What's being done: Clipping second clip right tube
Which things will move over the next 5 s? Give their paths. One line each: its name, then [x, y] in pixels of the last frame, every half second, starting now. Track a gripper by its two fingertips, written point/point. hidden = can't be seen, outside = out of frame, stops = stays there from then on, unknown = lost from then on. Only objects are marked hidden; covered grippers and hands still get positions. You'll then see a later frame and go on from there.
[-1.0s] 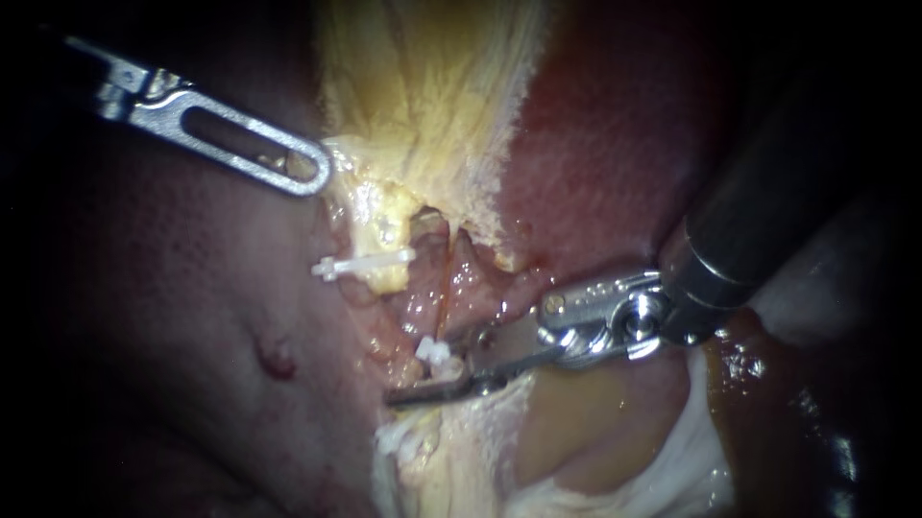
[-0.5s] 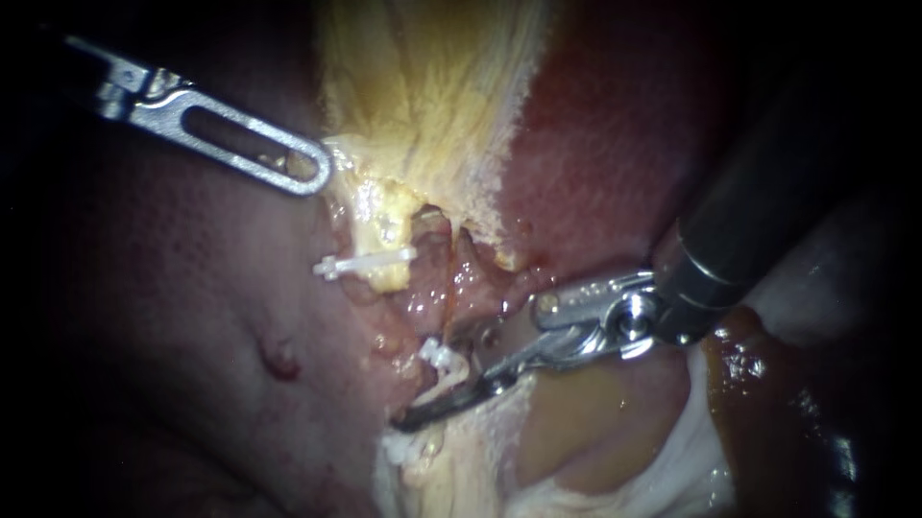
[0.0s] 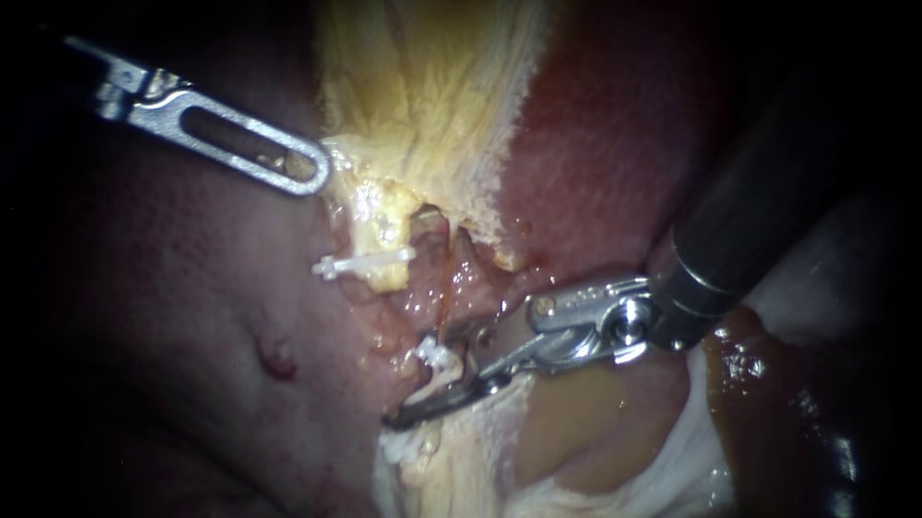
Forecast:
white surgical clip: [434, 376] [443, 364] [452, 353] [459, 344] [459, 342] [459, 340] [459, 342] [460, 364] [462, 386] stops
right gripper: [386, 422]/[428, 347] [397, 409]/[424, 337] [409, 396]/[421, 328] [418, 385]/[417, 321] [420, 383]/[416, 320] [422, 381]/[415, 320] [424, 385]/[412, 324] [426, 408]/[408, 344] [429, 431]/[403, 364] [416, 418]/[400, 377] [402, 400]/[399, 386]

